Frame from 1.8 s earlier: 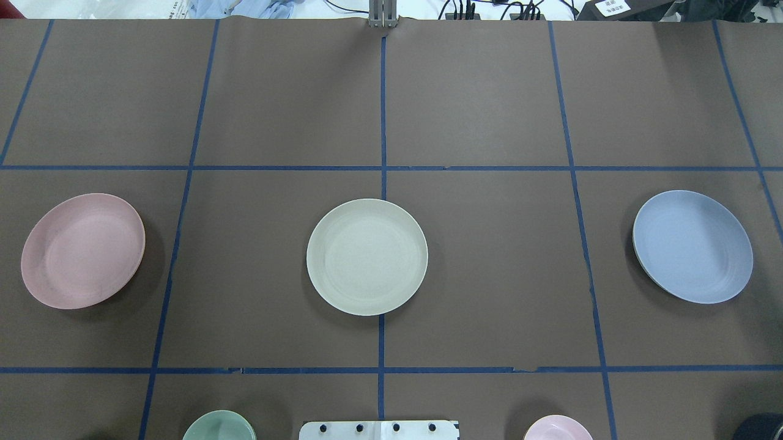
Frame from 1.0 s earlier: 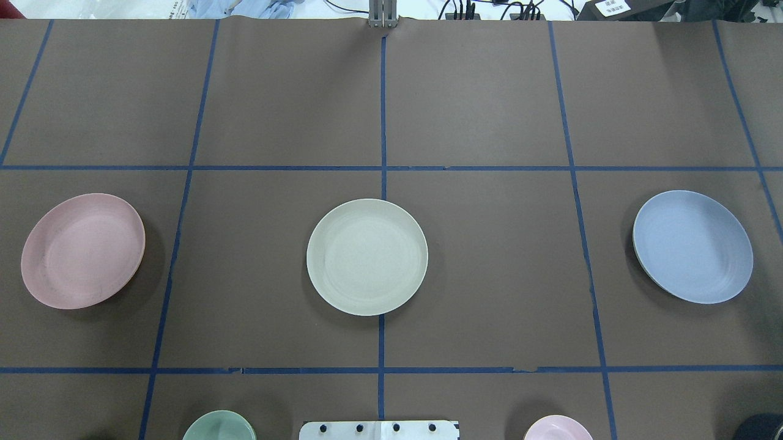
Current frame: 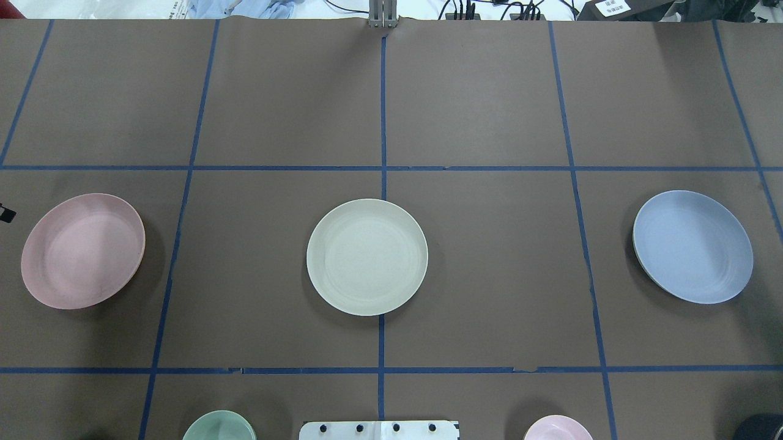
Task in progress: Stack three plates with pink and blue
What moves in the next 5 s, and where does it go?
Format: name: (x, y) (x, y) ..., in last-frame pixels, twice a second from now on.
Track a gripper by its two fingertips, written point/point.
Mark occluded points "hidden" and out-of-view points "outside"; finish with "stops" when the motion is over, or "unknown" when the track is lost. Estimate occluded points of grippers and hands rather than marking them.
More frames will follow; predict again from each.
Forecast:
pink plate: (83, 251) (83, 251) (85, 249) (108, 232) (132, 215) (192, 213) (323, 252) (368, 271) (374, 266) (368, 256) (367, 255)
robot's left gripper: outside/(12, 217) (6, 227)/(35, 239) (10, 236)/(36, 244) (22, 240)/(35, 243) (48, 234)/(50, 234) (117, 205)/(118, 205) (260, 257)/(262, 257) (311, 284)/(313, 283) (312, 270)/(313, 270) (304, 255)/(318, 253) (283, 220)/(325, 209)
robot's right gripper: outside outside outside outside (778, 202)/outside (759, 196)/outside (727, 192)/(763, 187) (723, 193)/(760, 188) (723, 193)/(760, 188) (721, 202)/(757, 197) (725, 224)/(759, 218)

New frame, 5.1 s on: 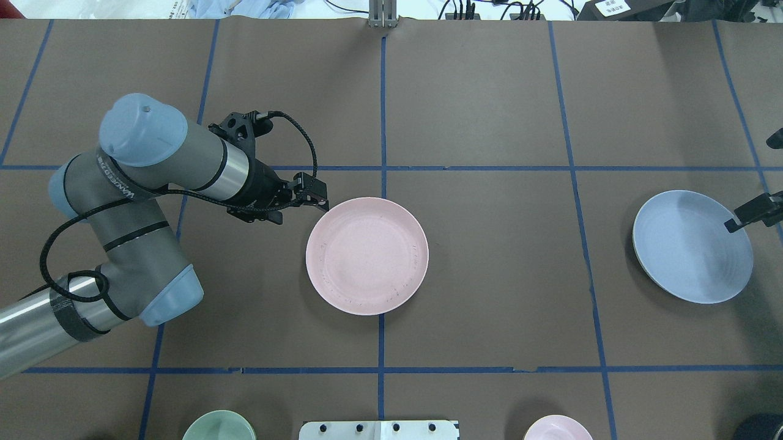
blue plate: (692, 246) (692, 246) (685, 244) (614, 224) (543, 204) (434, 225) (363, 252) stops
robot's left gripper: (283, 218)/(325, 207) (282, 214)/(324, 203) (281, 214)/(323, 203) (281, 213)/(322, 202) (260, 201)/(302, 190) (222, 174)/(263, 166) (216, 168)/(256, 160) (216, 169)/(257, 161) (217, 170)/(258, 162) (202, 171)/(243, 166) (85, 152)/(125, 158)
robot's right gripper: (727, 227)/(761, 222) (728, 240)/(759, 234) (720, 231)/(731, 230) (708, 219)/(710, 219) (636, 202)/(637, 203) (473, 237)/(474, 237) (421, 272)/(423, 273) (425, 267)/(426, 268) (423, 259)/(440, 267) (484, 214)/(523, 234) (616, 178)/(656, 189)

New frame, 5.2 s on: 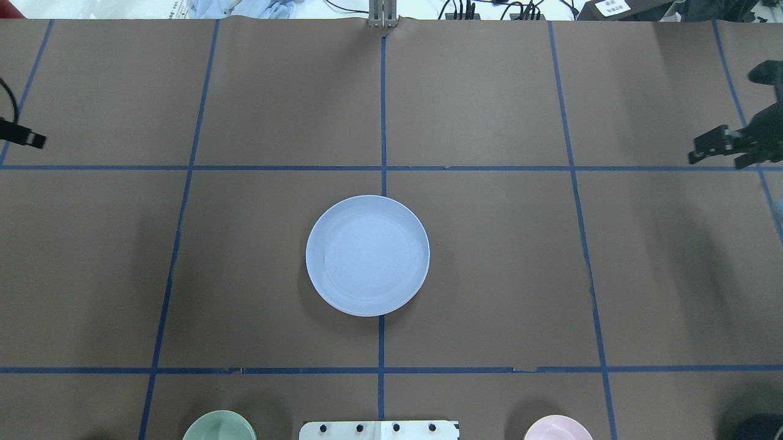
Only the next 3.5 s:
robot's left gripper: (8, 131)/(47, 144) outside outside outside outside outside outside outside
robot's right gripper: (683, 161)/(725, 167) outside outside outside outside outside stops

